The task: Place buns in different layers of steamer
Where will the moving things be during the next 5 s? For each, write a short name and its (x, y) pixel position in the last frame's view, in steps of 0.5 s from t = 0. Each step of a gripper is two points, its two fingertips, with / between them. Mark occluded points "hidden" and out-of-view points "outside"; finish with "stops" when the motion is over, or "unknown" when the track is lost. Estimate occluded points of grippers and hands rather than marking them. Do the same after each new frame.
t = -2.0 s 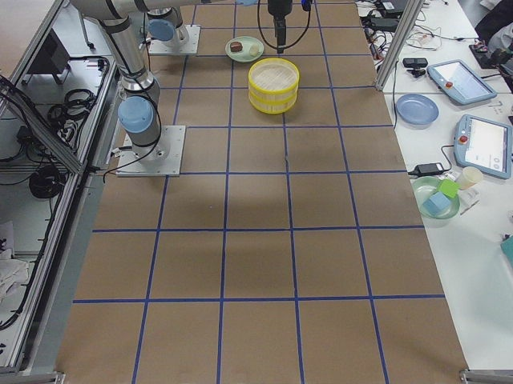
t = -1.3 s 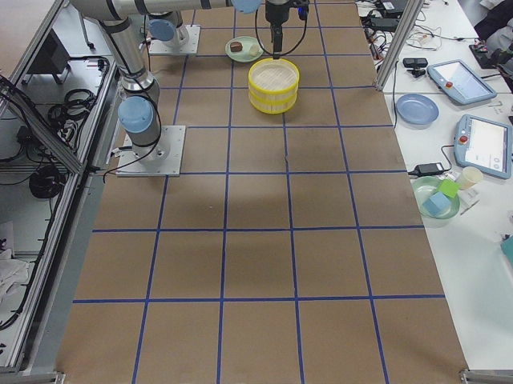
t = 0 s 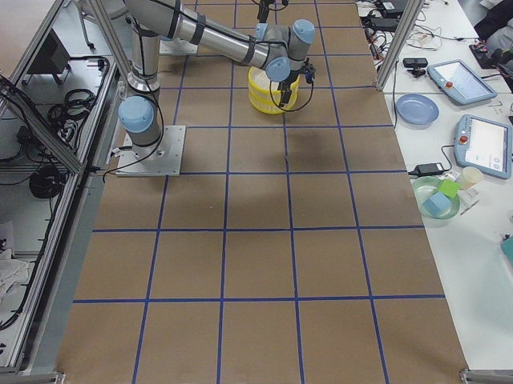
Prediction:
yellow steamer top layer: (273, 80) (275, 81) (277, 82) (279, 82) (278, 77) (278, 84) (279, 104) (279, 110) (279, 113) (278, 112) (279, 101)
robot's left gripper: (259, 21)/(260, 30) (253, 36)/(254, 44) (253, 45)/(254, 52) (253, 49)/(254, 53) (259, 41)/(260, 43) (266, 23)/(267, 25) (278, 27)/(279, 28) (283, 45)/(283, 46) (279, 69)/(279, 70) (281, 70)/(282, 72) (289, 49)/(292, 54)
robot's right gripper: (280, 92)/(281, 106) (281, 95)/(282, 105) (280, 98)/(280, 102) (279, 98)/(279, 99) (277, 94)/(277, 95) (278, 92)/(278, 94) (282, 119)/(282, 121) (281, 131)/(281, 133) stops

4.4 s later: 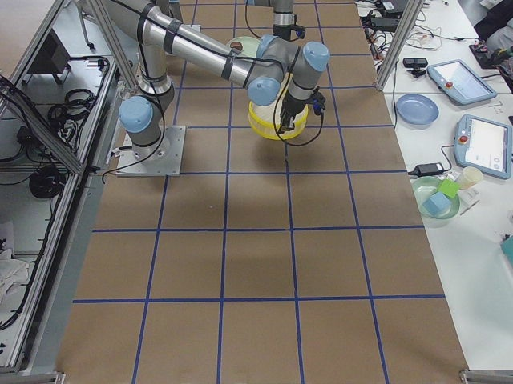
yellow steamer top layer: (278, 115) (278, 104) (279, 93) (279, 86) stops
robot's left gripper: (280, 72)/(280, 72) (286, 57)/(289, 62) (291, 32)/(294, 39) (282, 14)/(284, 23) (261, 20)/(263, 29) (248, 30)/(250, 38) (243, 36)/(245, 44) (239, 42)/(242, 50) (240, 45)/(241, 49) (250, 37)/(251, 38) (266, 20)/(266, 20)
robot's right gripper: (280, 132)/(281, 133) (280, 131)/(280, 133) (280, 115)/(280, 117) (279, 97)/(278, 99) (279, 95)/(278, 96) (279, 96)/(279, 98) (279, 96)/(279, 97) (278, 97)/(278, 99) (278, 92)/(277, 102) (287, 68)/(287, 83) (281, 31)/(280, 47)

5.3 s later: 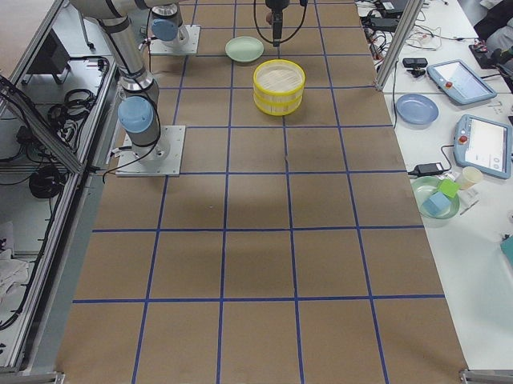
brown bun: (270, 18) (279, 34) (286, 48) (287, 57) (288, 65) (289, 72) stops
robot's left gripper: (277, 16)/(278, 17) (286, 28)/(287, 28) (288, 46)/(289, 46) (286, 56)/(290, 55) (290, 39)/(298, 41) (287, 6)/(291, 14) outside outside stops

